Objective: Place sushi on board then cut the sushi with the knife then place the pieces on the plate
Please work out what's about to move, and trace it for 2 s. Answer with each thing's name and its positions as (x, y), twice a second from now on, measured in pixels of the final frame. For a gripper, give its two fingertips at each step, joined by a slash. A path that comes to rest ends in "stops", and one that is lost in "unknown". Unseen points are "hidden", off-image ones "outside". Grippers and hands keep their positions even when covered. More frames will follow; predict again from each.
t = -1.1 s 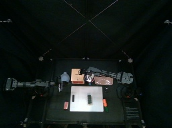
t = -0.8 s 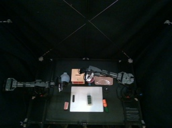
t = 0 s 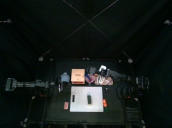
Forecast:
red plastic knife: (94, 76) (95, 83) (91, 92) (90, 92) (89, 92)
robot's left gripper: (70, 84)/(70, 84) (71, 85)/(71, 85) (72, 88)/(72, 89) (76, 87)/(75, 94) (81, 90)/(80, 96)
robot's right gripper: (97, 76)/(98, 74) (98, 84)/(99, 82) (96, 93)/(96, 91) (94, 92)/(94, 91) (94, 93)/(94, 91)

